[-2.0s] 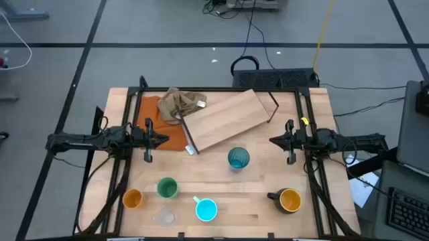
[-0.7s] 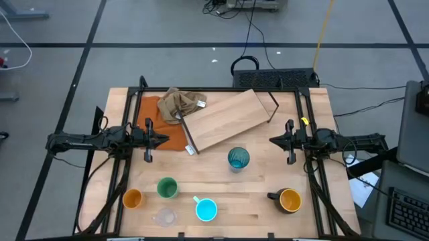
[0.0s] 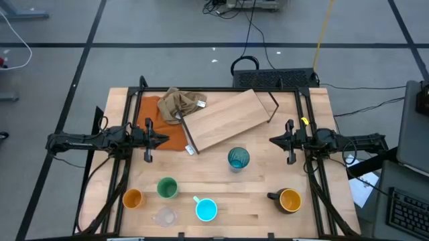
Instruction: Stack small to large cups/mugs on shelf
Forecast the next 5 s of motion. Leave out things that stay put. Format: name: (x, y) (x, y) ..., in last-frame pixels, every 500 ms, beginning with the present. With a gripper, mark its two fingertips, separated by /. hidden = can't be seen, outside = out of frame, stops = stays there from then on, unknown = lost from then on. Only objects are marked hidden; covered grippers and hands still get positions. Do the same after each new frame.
robot's right gripper: (268, 142)/(268, 142) (268, 142)/(268, 142) (268, 142)/(268, 142) (269, 140)/(269, 140) (268, 141)/(268, 141) (268, 134)/(268, 134) (268, 134)/(268, 131) (270, 132)/(271, 127) (268, 135)/(269, 130) (268, 136)/(269, 130) (267, 139)/(268, 130)

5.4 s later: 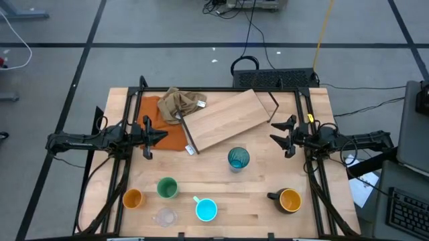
teal translucent tumbler: (238, 159) (238, 159) (238, 159) (238, 159) (238, 159) (238, 159) (238, 159) (238, 159) (239, 159) (236, 160) (234, 150)
robot's right gripper: (268, 137)/(269, 128) (270, 137)/(270, 126) (254, 140)/(255, 128) (244, 149)/(244, 138) (241, 153)/(241, 142) (239, 154)/(238, 144) (237, 154)/(236, 144) (237, 155)/(236, 145) (236, 155)/(236, 148) (236, 151)/(236, 151) (234, 136)/(234, 136)

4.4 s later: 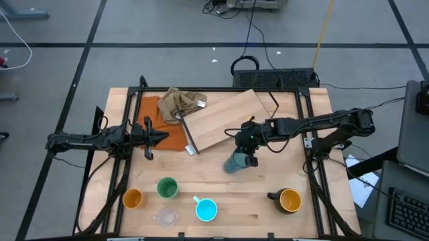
teal translucent tumbler: (237, 161) (233, 154) (237, 135) (240, 115) (244, 96) (243, 98) (237, 108) (232, 120) (229, 126) (225, 129) (221, 132)
robot's left gripper: (169, 134)/(169, 136) (169, 134)/(169, 136) (169, 134)/(169, 136) (169, 134)/(169, 136) (169, 134)/(169, 136) (169, 134)/(169, 136) (169, 134)/(169, 136) (168, 137)/(168, 139) (168, 130)/(166, 139) (176, 130)/(173, 146) (195, 134)/(193, 150)
robot's right gripper: (236, 151)/(236, 151) (235, 142)/(235, 142) (241, 114)/(241, 114) (245, 104)/(245, 104) (253, 90)/(253, 90) (253, 88)/(253, 88) (244, 97)/(244, 97) (239, 107)/(239, 107) (231, 116)/(231, 116) (223, 117)/(223, 117) (223, 121)/(223, 121)

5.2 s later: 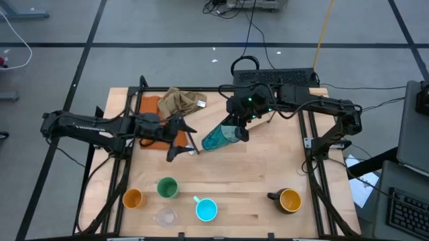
teal translucent tumbler: (222, 135) (219, 133) (216, 137) (215, 138) (215, 138) (215, 139) (216, 137) (216, 136) (217, 135) (218, 131) (219, 124)
robot's left gripper: (197, 132)/(195, 149) (200, 133)/(198, 151) (204, 132)/(201, 150) (211, 138)/(207, 154) (214, 140)/(209, 156) (214, 140)/(210, 154) (214, 138)/(211, 153) (215, 138)/(211, 152) (215, 137)/(211, 152) (215, 134)/(212, 149) (217, 125)/(216, 141)
robot's right gripper: (223, 123)/(223, 123) (220, 122)/(220, 122) (217, 124)/(217, 124) (215, 125)/(215, 125) (214, 126)/(214, 126) (214, 126)/(214, 126) (214, 125)/(214, 124) (213, 125)/(212, 121) (216, 113)/(216, 109) (231, 99)/(231, 93) (238, 104)/(238, 98)

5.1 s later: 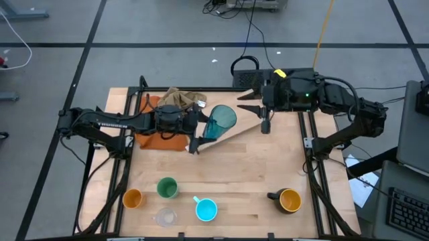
teal translucent tumbler: (219, 123) (218, 113) (216, 104) (216, 105) (218, 111) (218, 117) (217, 120) (216, 121) (219, 124) (227, 129) (225, 129)
robot's left gripper: (217, 123)/(217, 139) (215, 110)/(219, 126) (215, 104)/(223, 118) (209, 106)/(220, 119) (216, 114)/(227, 125) (215, 118)/(227, 128) (212, 121)/(225, 130) (212, 124)/(225, 133) (213, 124)/(226, 133) (222, 129)/(235, 139) (215, 129)/(230, 135)
robot's right gripper: (238, 105)/(238, 100) (239, 108)/(239, 102) (241, 110)/(241, 105) (245, 109)/(245, 104) (245, 109)/(245, 104) (245, 110)/(245, 104) stops

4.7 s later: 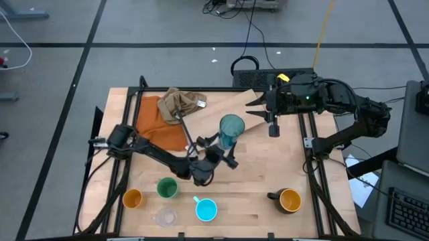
teal translucent tumbler: (230, 131) (221, 128) (215, 125) stops
robot's left gripper: (222, 131)/(236, 140) (213, 129)/(228, 134) (211, 128)/(226, 132) (211, 126)/(225, 129) (210, 125)/(224, 128) (209, 125)/(223, 128) (209, 126)/(223, 128) (210, 126)/(224, 128) stops

